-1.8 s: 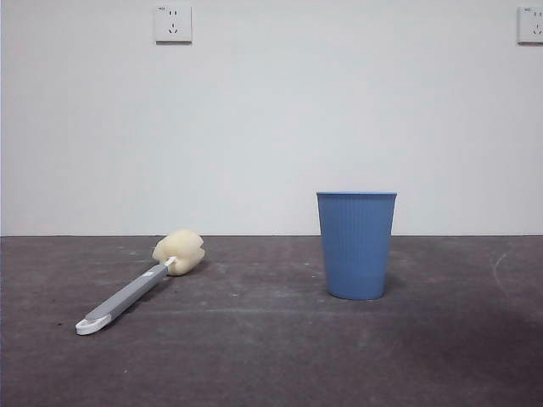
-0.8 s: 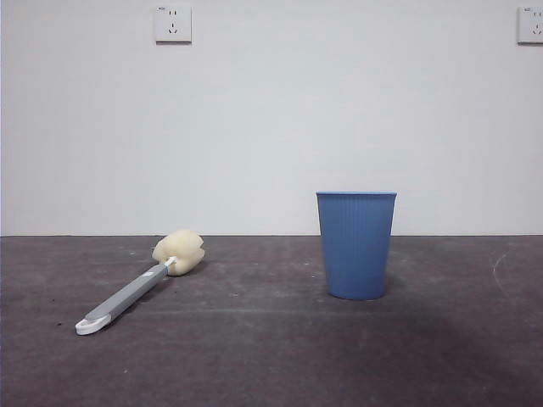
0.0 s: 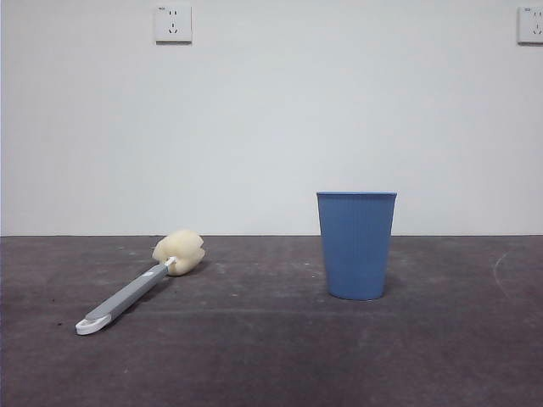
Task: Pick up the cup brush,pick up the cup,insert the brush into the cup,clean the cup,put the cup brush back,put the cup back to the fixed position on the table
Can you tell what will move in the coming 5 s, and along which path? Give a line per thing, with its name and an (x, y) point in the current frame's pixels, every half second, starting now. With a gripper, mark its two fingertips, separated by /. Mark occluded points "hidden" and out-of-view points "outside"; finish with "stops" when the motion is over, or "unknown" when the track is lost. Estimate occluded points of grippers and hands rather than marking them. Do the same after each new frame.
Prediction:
cup brush with gray handle and cream sponge head: (146, 280) (146, 280) (146, 280) (146, 280) (146, 280) (146, 280) (159, 274) (159, 192) (131, 109) (115, 81) (117, 83)
left gripper: outside outside (0, 34)/(19, 10) (50, 191)/(124, 177) (60, 290)/(149, 292) (76, 311)/(137, 316) (99, 307)/(126, 311) (96, 220)/(116, 223) (60, 133)/(80, 136) (37, 104)/(56, 108) (35, 105)/(55, 109)
right gripper: outside outside outside outside outside outside outside (475, 2)/(536, 81) (438, 91)/(499, 157) (385, 211)/(446, 247) (347, 258)/(406, 273)

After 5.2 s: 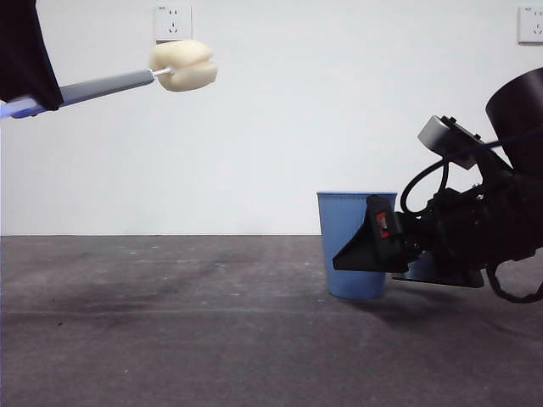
cup brush with gray handle and cream sponge head: (117, 83) (117, 83) (116, 96) (126, 110) (149, 154) (186, 180) (232, 187) (233, 212) (167, 189) (242, 199) (202, 186)
blue ribbed plastic cup: (356, 244) (359, 243) (373, 223) (420, 210) (458, 196) (448, 202) (397, 202) (389, 203) (390, 203) (390, 202) (384, 201)
left gripper: (35, 105)/(54, 109) (34, 105)/(54, 110) (15, 118)/(33, 122) (3, 137)/(9, 143) (0, 174)/(0, 183) (19, 184)/(21, 196) (87, 177)/(98, 188) (87, 209)/(95, 220) (8, 162)/(8, 172) (103, 187)/(112, 197) (22, 168)/(32, 177)
right gripper: (334, 264)/(392, 275) (324, 256)/(371, 263) (340, 245)/(391, 251) (402, 249)/(450, 236) (472, 244)/(492, 215) (485, 256)/(469, 212) (437, 255)/(415, 212) (429, 257)/(409, 212) (428, 256)/(407, 212) (430, 255)/(409, 211) (422, 256)/(404, 210)

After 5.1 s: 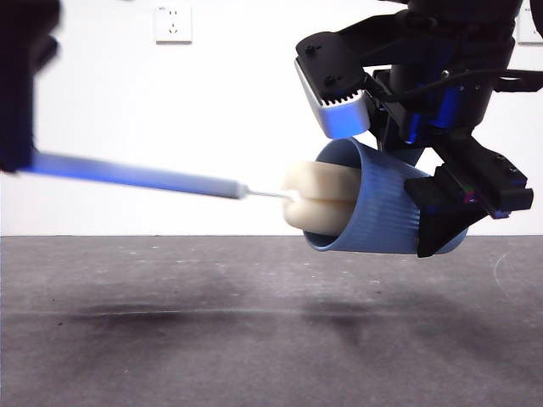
cup brush with gray handle and cream sponge head: (191, 183) (112, 108) (139, 177) (165, 273) (168, 281) stops
blue ribbed plastic cup: (383, 201) (383, 194) (333, 48) (345, 31) (344, 31) (336, 54) (359, 187) (364, 231) (362, 241) (365, 245) (365, 245)
left gripper: (3, 163)/(12, 172) (1, 75)/(2, 84) (75, 202)/(94, 206) (114, 304)/(136, 309) (119, 310)/(148, 313) (95, 277)/(172, 263) (56, 140)/(128, 108) (29, 137)/(102, 107) (26, 136)/(100, 107) (26, 136)/(100, 108) (32, 137)/(103, 107)
right gripper: (421, 256)/(403, 210) (407, 252)/(407, 214) (297, 74)/(376, 86) (305, 53)/(385, 70) (304, 54)/(384, 71) (298, 79)/(373, 91) (330, 218)/(388, 212) (335, 256)/(390, 252) (335, 273)/(395, 269) (347, 289)/(421, 283) (415, 190)/(494, 207)

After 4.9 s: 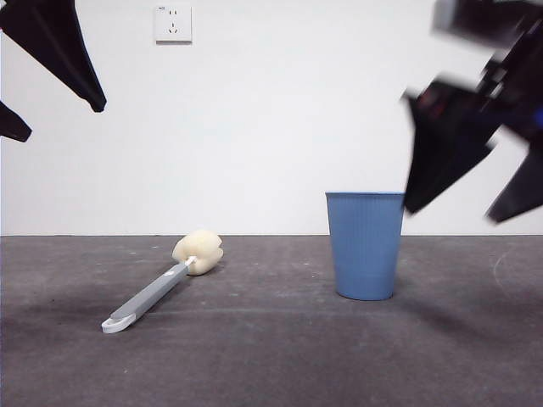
left gripper: (27, 137)/(99, 110) (70, 141)/(127, 84) (80, 130)/(108, 104) (90, 121)/(97, 114) (90, 121)/(97, 114) (82, 125)/(89, 119) (63, 25)/(69, 19) outside outside outside outside
right gripper: (409, 210)/(490, 218) (462, 46)/(524, 127) (475, 56)/(511, 107) (496, 82)/(492, 82) stops

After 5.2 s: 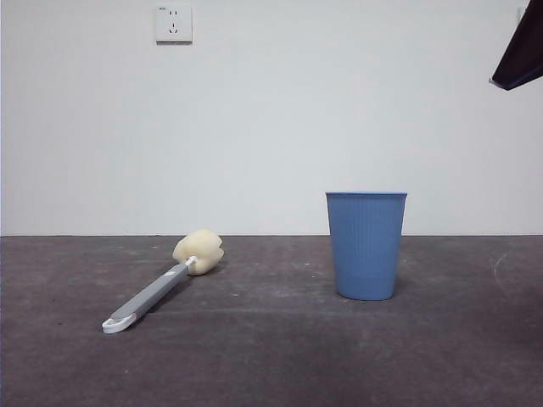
right gripper: (496, 83)/(491, 81) (486, 44)/(482, 42) outside outside outside outside outside outside outside outside outside

